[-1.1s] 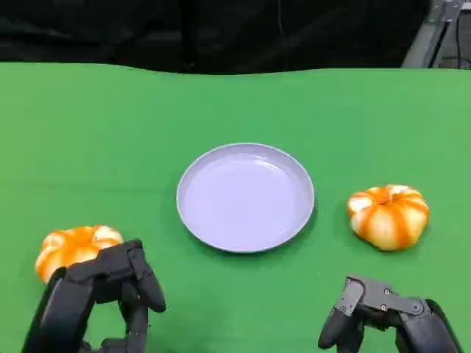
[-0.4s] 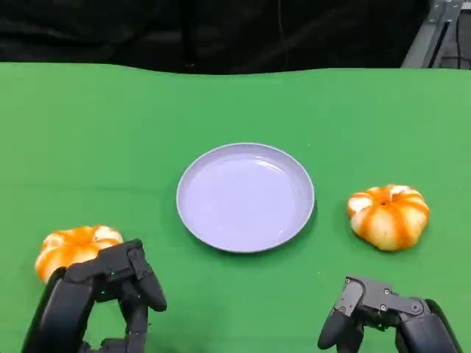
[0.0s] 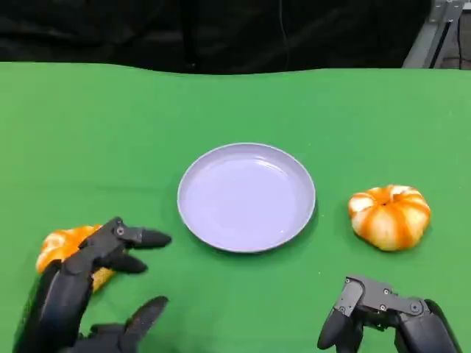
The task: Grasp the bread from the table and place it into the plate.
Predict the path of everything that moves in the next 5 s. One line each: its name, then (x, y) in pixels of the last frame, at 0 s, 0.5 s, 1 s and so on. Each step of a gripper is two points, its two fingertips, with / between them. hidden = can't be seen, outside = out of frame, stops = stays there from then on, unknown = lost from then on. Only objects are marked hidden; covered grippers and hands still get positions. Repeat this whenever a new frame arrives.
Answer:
orange striped bread: (80, 257) (80, 257) (81, 255) (85, 242) (92, 210) (159, 178) (217, 175) (237, 186) (235, 193) stops
left gripper: (165, 299)/(170, 240) (124, 283)/(114, 188) (103, 281)/(98, 215) (105, 264)/(101, 218) (119, 234)/(114, 204) (179, 206)/(181, 175) (233, 204)/(241, 162) (251, 214)/(264, 157) (251, 216)/(259, 147) (228, 216)/(236, 159) (179, 267)/(192, 228)

